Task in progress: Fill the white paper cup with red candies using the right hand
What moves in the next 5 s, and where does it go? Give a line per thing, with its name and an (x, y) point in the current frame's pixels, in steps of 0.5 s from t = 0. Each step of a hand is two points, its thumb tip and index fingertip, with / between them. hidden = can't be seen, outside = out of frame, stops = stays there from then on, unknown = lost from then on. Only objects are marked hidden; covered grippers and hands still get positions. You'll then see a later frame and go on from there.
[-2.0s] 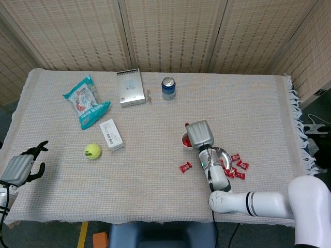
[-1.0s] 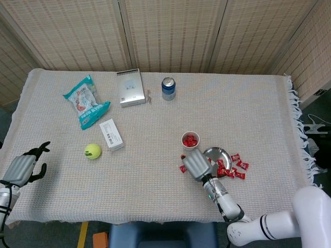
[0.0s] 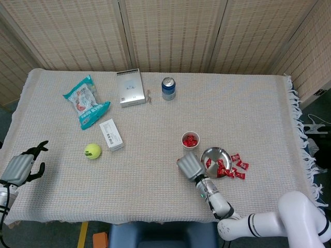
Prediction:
red wrapped candy: hidden (183, 152) (189, 142) stops
red wrapped candy: (235, 158) (235, 158) (235, 158) (235, 158) hidden (235, 158) (235, 158) (236, 159) (236, 160) (228, 151) (208, 140)
right robot hand: (184, 170)/(180, 165) (184, 157)/(180, 150) (189, 143)/(186, 135) (192, 140)/(189, 127) (215, 150)/(209, 137) (244, 161)/(241, 147) (239, 163)/(236, 150) (237, 162)/(234, 152) (237, 162)/(235, 155) (230, 153)/(228, 145) (210, 143)/(209, 135)

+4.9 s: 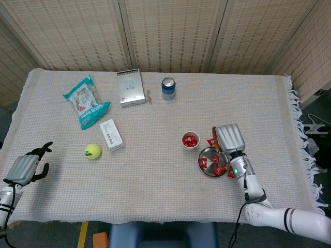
red wrapped candy: (214, 141) (196, 139) stops
red wrapped candy: hidden (241, 165) (241, 165) (241, 165) hidden (241, 165) (241, 168) (229, 152) (208, 141) (191, 139) (188, 139)
right robot hand: (216, 144)/(214, 135) (198, 141)/(195, 134) (196, 142)/(192, 131) (199, 143)/(192, 121) (232, 163)/(227, 145) (244, 172)/(239, 157) (242, 172)/(239, 163) (230, 156)/(228, 148) (209, 144)/(207, 136) (193, 142)/(190, 134) (193, 144)/(189, 132)

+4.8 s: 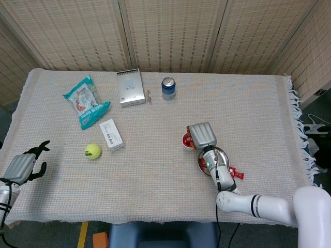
red wrapped candy: (238, 175) (238, 175) (238, 175) (238, 175) (238, 175) (238, 175) (239, 173) (222, 156) (195, 138) (192, 138) (191, 138)
right robot hand: (191, 143)/(188, 134) (196, 145)/(190, 130) (206, 152)/(199, 132) (238, 173)/(233, 155) (245, 182)/(241, 168) (242, 180)/(238, 170) (241, 177)/(238, 169) (223, 160)/(221, 152) (197, 142)/(195, 133) (193, 143)/(191, 133) (193, 142)/(188, 124)

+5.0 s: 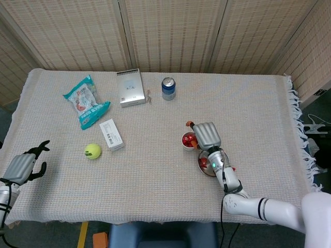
red wrapped candy: (231, 173) (231, 173) (231, 173) (231, 173) (231, 173) (231, 175) (231, 176) (233, 172) (222, 155) (209, 140) (196, 136)
right robot hand: (193, 142)/(188, 124) (208, 154)/(203, 138) (229, 168)/(224, 155) (237, 177)/(233, 163) (235, 178)/(231, 166) (235, 179)/(231, 168) (234, 178)/(232, 170) (235, 175)/(233, 169) (224, 158)/(222, 152) (212, 144)/(209, 137) (199, 139)/(197, 132)

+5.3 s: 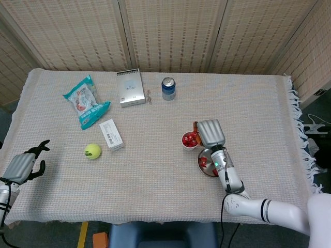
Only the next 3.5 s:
right robot hand: (198, 137)/(195, 130) (195, 138)/(193, 131) (195, 140)/(192, 132) (194, 141)/(191, 132) (195, 141)/(192, 131) (199, 140)/(194, 127) (214, 143)/(208, 123) (257, 168)/(255, 141)

